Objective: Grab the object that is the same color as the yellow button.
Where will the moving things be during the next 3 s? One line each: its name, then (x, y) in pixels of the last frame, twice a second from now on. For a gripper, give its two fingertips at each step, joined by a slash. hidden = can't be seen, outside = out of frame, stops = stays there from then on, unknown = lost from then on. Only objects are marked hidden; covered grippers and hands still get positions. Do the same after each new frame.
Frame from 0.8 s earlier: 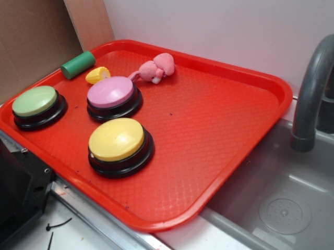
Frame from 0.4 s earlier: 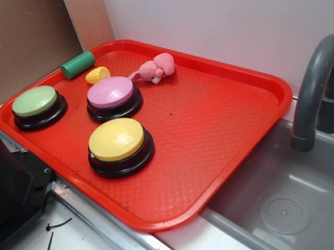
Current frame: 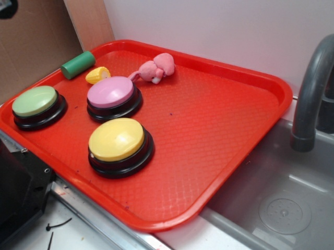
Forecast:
robot's right gripper: outside/(14, 10) (33, 14)/(33, 33) (74, 32)/(67, 55) (105, 53)/(98, 74) (113, 65)/(104, 86) (110, 72)/(103, 87) (103, 64)/(100, 78)

